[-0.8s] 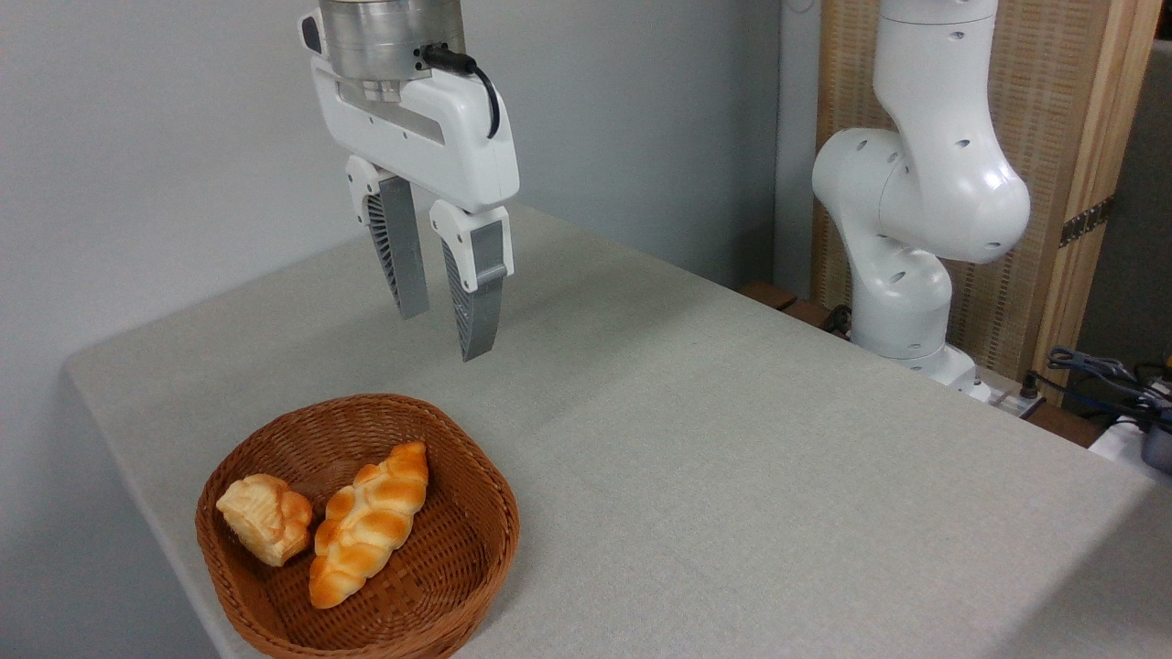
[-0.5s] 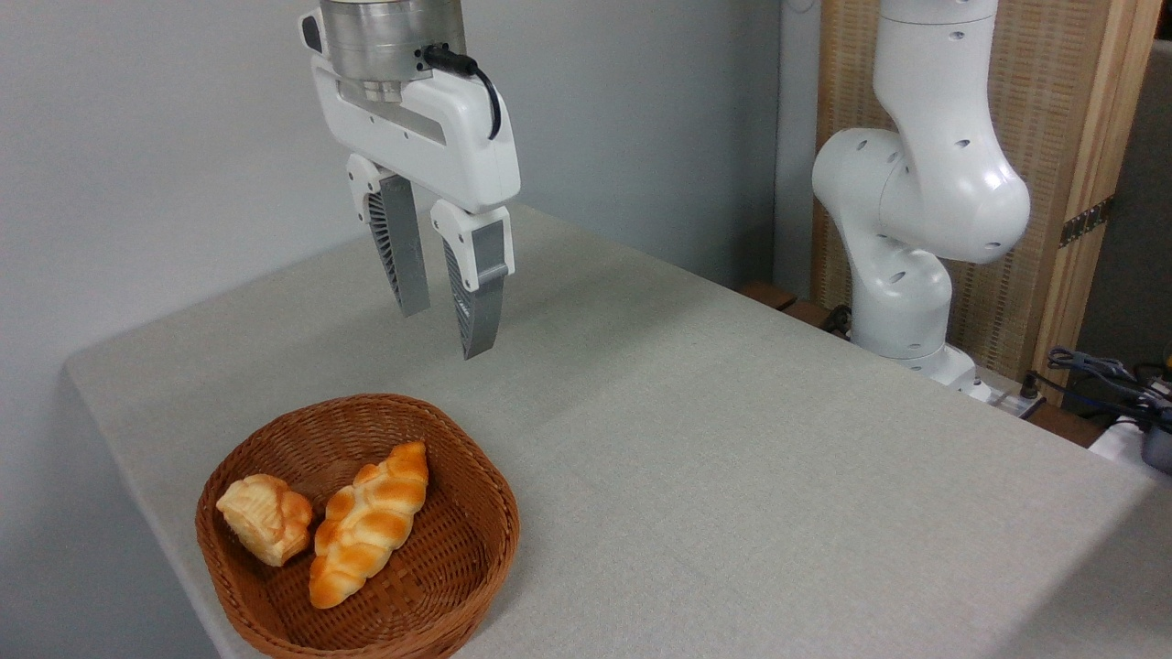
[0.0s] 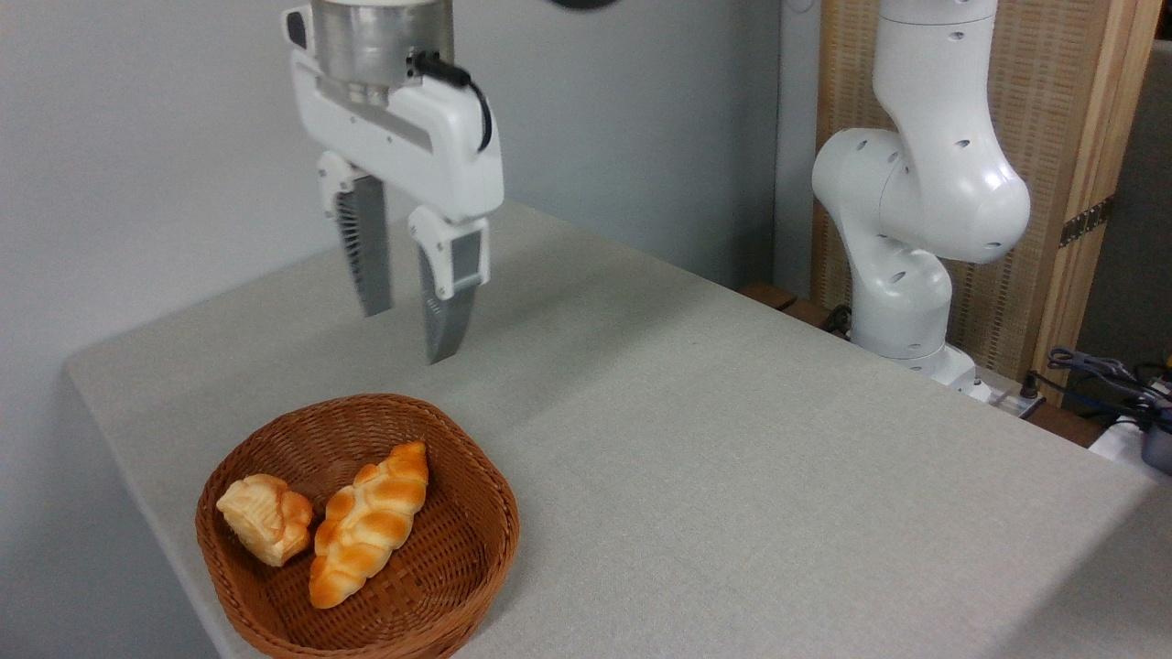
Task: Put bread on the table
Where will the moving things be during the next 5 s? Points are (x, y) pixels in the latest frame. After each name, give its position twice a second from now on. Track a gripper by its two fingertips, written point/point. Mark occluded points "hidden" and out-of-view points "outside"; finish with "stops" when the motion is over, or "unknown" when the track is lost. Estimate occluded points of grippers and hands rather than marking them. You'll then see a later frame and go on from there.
long braided bread loaf: (370, 524) (370, 524) (370, 524) (370, 524) (366, 520) (348, 513) (361, 425) (520, 317) (538, 361) (569, 386) (574, 400)
robot gripper: (377, 313)/(441, 359) (342, 443)/(421, 487) (322, 465)/(399, 511) (339, 491)/(408, 535) (352, 494)/(401, 529) (335, 483)/(383, 516) (355, 395)/(390, 417) (518, 302)/(535, 322) (538, 346)/(553, 368) (533, 333)/(559, 379) (466, 276)/(507, 319)

